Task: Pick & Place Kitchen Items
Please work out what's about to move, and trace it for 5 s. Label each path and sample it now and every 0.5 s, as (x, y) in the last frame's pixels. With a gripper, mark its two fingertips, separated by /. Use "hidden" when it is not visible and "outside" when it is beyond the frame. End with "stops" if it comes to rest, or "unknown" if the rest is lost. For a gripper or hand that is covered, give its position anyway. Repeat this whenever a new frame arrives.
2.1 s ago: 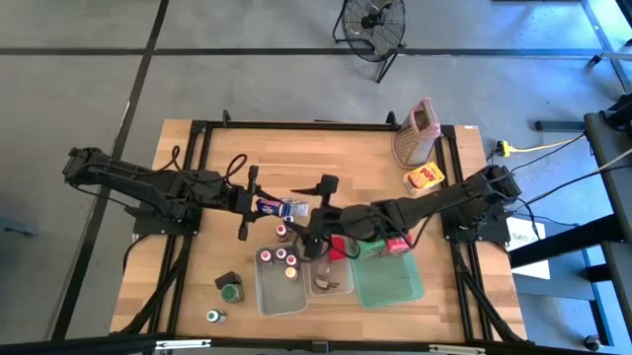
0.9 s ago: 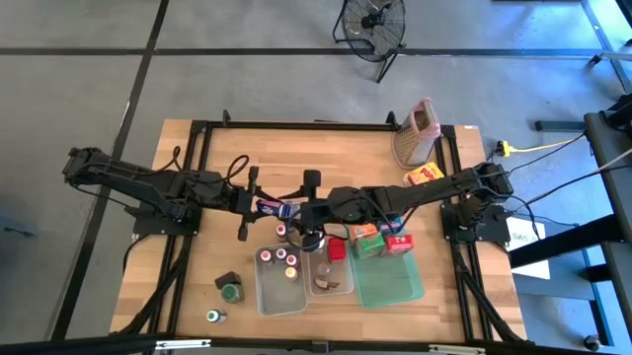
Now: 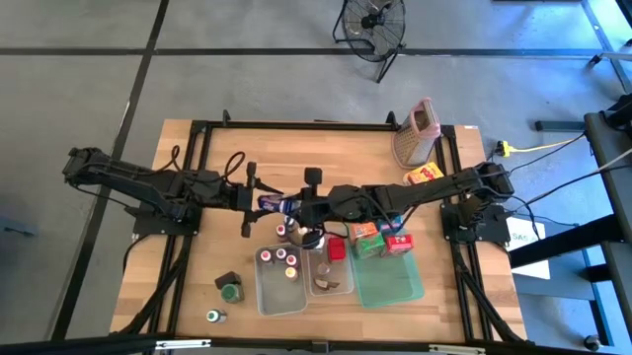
blue and purple carton: (283, 205) (318, 214) (386, 225) (418, 231) (414, 258) (406, 267) (390, 269) (380, 272) (377, 268) (375, 264) (373, 261)
robot's right gripper: (279, 213)/(279, 204) (316, 222)/(317, 213) (388, 229)/(389, 219) (418, 235)/(419, 225) (417, 273)/(415, 264) (413, 274)/(410, 265) (395, 276)/(392, 267) (380, 276)/(378, 268) (376, 271)/(374, 263) (376, 270)/(374, 262) (372, 264)/(371, 256)

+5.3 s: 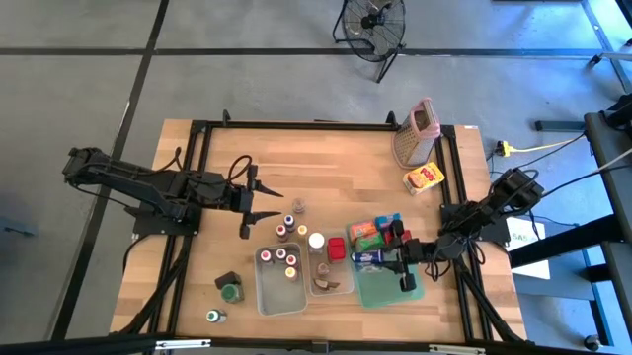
robot's right gripper: (371, 261)/(369, 252) (371, 263)/(369, 251) (369, 260)/(368, 248) (368, 259)/(367, 247) (369, 261)/(367, 246) (370, 263)/(368, 247) (370, 265)/(368, 249) (369, 271)/(367, 255) (366, 274)/(366, 257) (366, 273)/(366, 257) (370, 289)/(367, 274)

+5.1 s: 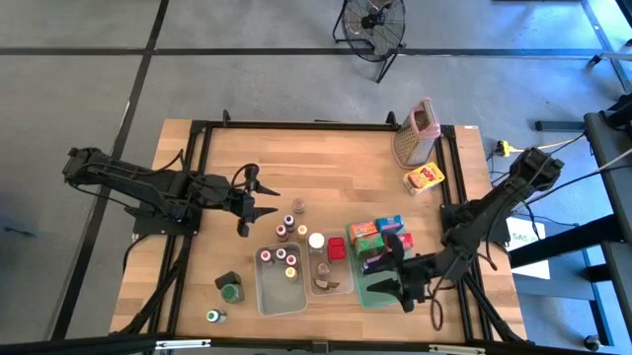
robot's left gripper: (281, 196)/(279, 209) (274, 185)/(274, 199) (249, 214)/(246, 227) (255, 229)/(247, 243) (258, 229)/(249, 244) (259, 224)/(247, 246) (254, 240)/(241, 260) (249, 271)/(234, 290) (241, 280)/(226, 298) (240, 285)/(225, 302) (239, 286)/(224, 302)
robot's right gripper: (367, 289)/(364, 274) (364, 291)/(359, 276) (353, 274)/(349, 259) (354, 279)/(348, 264) (353, 279)/(348, 263) (353, 279)/(348, 263) (353, 278)/(347, 262) (356, 287)/(349, 270) (360, 296)/(352, 280) (354, 300)/(346, 284) (353, 299)/(345, 283)

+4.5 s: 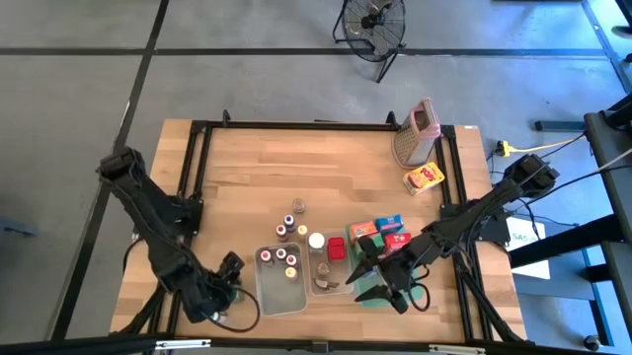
green-lidded spice jar: (232, 293) (232, 293) (232, 293) (232, 293) (232, 293) (246, 283) (264, 270) (281, 257) (295, 259) (310, 260) (319, 262)
robot's left gripper: (240, 285)/(225, 302) (239, 286)/(224, 302) (238, 287)/(225, 301) (237, 290)/(226, 300) (238, 289)/(228, 300) (238, 277)/(228, 289) (250, 241)/(240, 254) (282, 245)/(268, 255) (309, 255)/(295, 262) (321, 254)/(307, 261) (324, 251)/(311, 258)
robot's right gripper: (354, 300)/(346, 284) (353, 299)/(345, 283) (351, 296)/(344, 280) (352, 297)/(344, 280) (352, 297)/(344, 280) (355, 301)/(346, 285) (364, 314)/(355, 300) (369, 321)/(361, 308) (375, 327)/(367, 316) (385, 334)/(378, 324) (385, 334)/(378, 324)

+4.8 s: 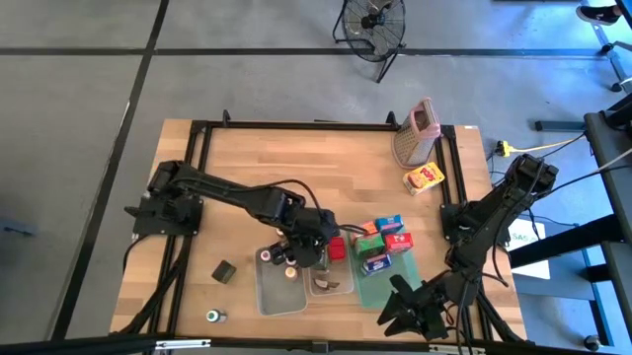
small clear shaker jar: (323, 270) (324, 272) (324, 275) (331, 280) stops
robot's left gripper: (323, 253)/(309, 260) (324, 251)/(311, 259) (323, 252)/(310, 260) (321, 248)/(309, 255) (321, 244)/(309, 252) (318, 241)/(305, 248) (317, 248)/(303, 253) (317, 247)/(303, 252) (318, 245)/(304, 251) (321, 242)/(305, 249) (319, 226)/(304, 233)

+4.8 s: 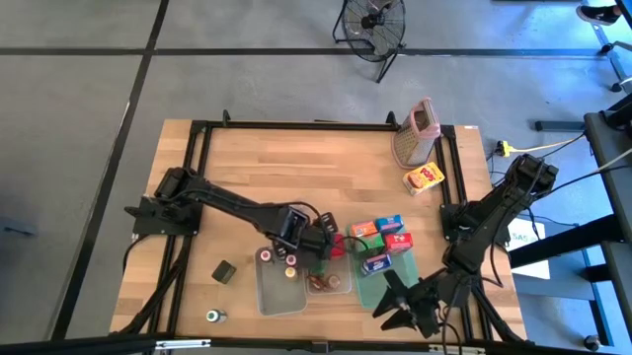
robot's left gripper: (322, 235)/(307, 242) (296, 214)/(283, 226) (273, 214)/(261, 229) (274, 210)/(267, 225) (281, 225)/(273, 240) (282, 222)/(278, 238) (283, 224)/(279, 240) (285, 222)/(281, 238) (285, 223)/(280, 239) (284, 227)/(280, 239) (283, 230)/(281, 237)
robot's right gripper: (381, 328)/(373, 316) (379, 326)/(371, 314) (372, 318)/(365, 306) stops

